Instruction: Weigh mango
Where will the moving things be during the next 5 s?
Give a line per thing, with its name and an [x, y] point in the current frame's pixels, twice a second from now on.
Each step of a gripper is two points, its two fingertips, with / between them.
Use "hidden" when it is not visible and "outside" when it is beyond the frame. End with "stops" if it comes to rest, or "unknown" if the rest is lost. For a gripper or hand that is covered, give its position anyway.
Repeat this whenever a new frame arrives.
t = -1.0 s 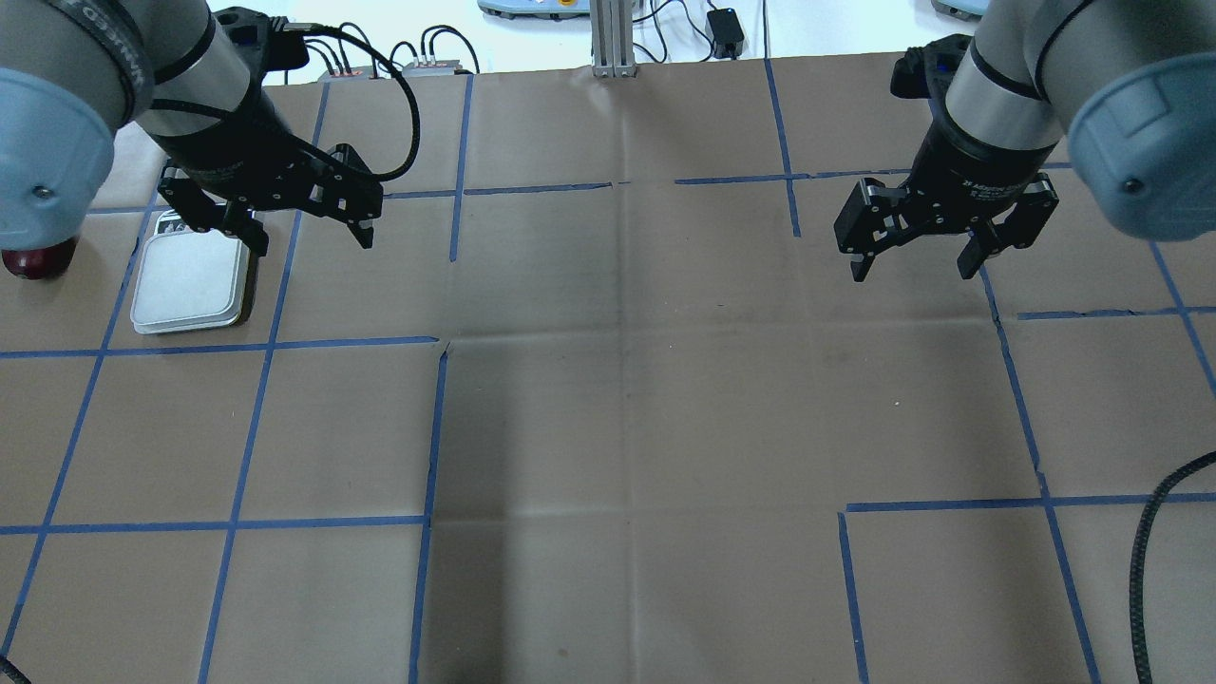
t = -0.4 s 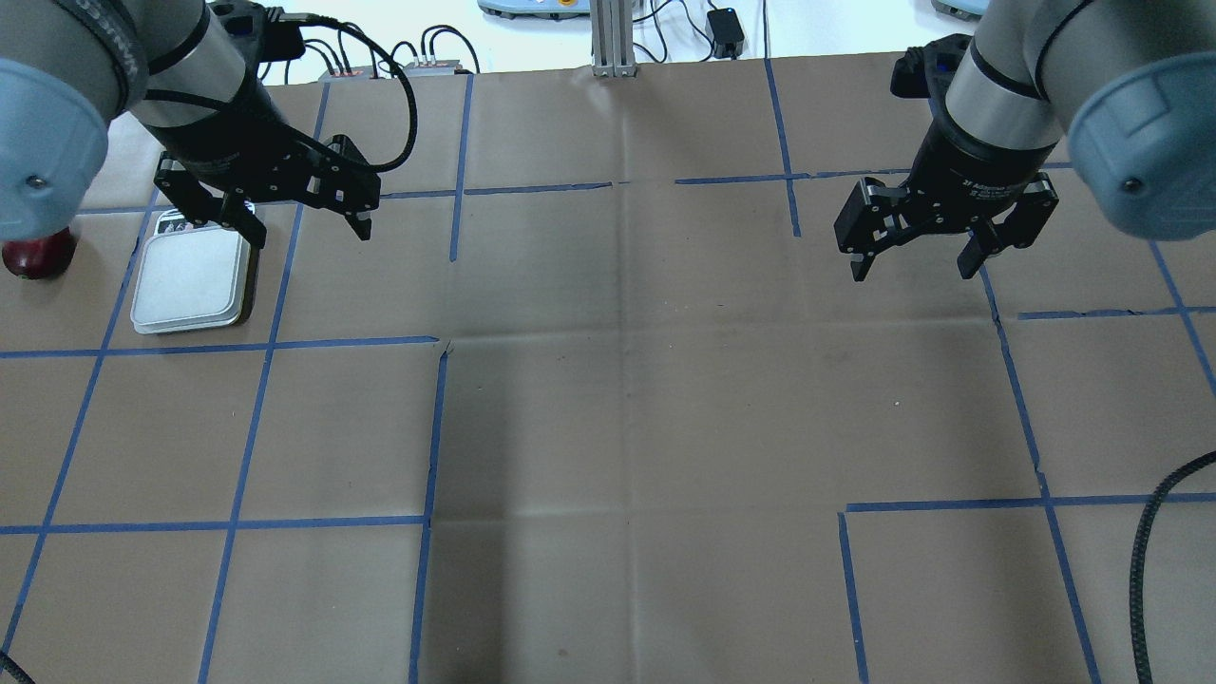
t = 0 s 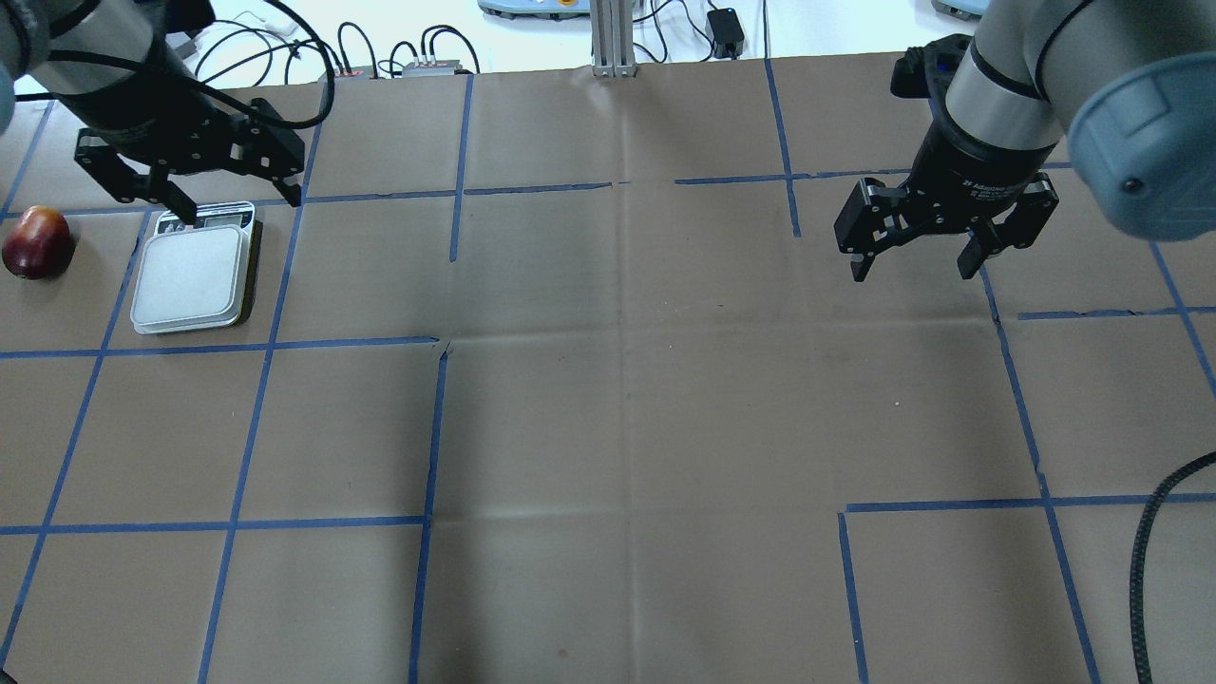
dark red mango: [38, 243] [38, 243] [38, 243] [38, 243] [38, 243] [36, 241] [34, 237] [13, 215] [49, 199] [139, 228] [170, 247]
robot's left gripper: [199, 221]/[300, 207] [39, 199]/[130, 184] outside outside outside/[48, 215] [26, 247]/[78, 246] [32, 249]/[74, 248] [4, 223]/[45, 223] [32, 202]/[77, 197] [139, 243]/[185, 235] [162, 261]/[208, 253]

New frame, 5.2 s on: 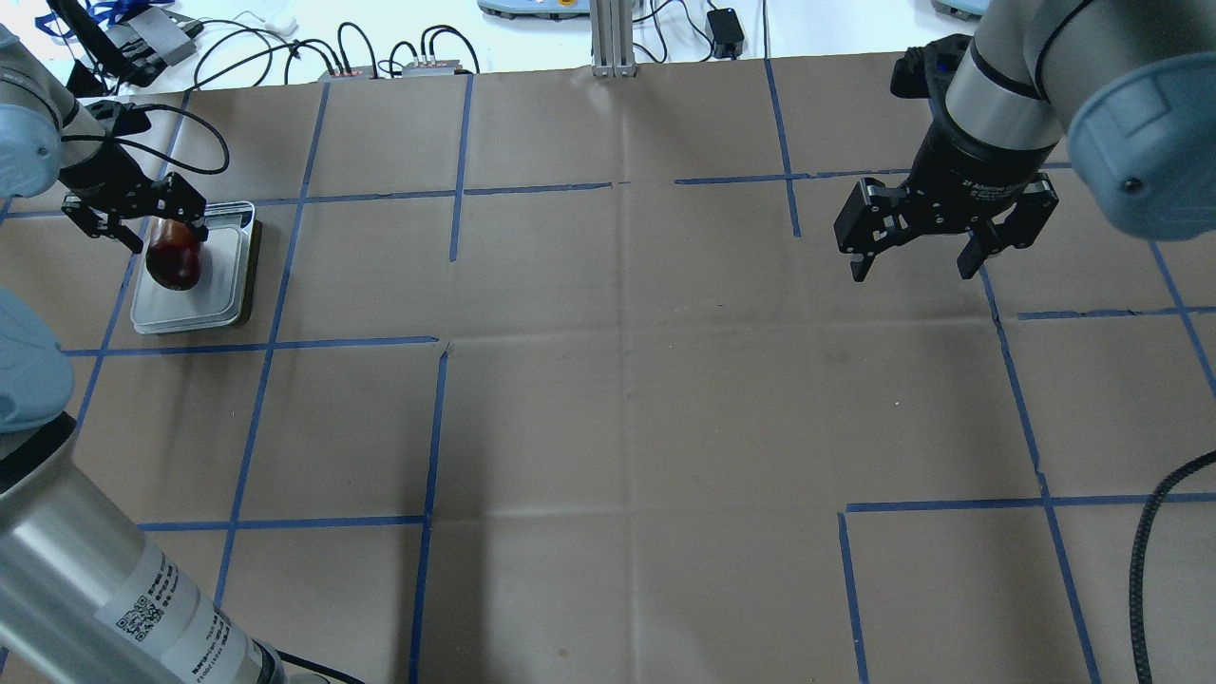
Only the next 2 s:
robot's left gripper: [149, 255]/[209, 245] [93, 209]/[165, 198] [110, 200]/[200, 180] [231, 243]/[330, 219] [281, 258]/[382, 238]

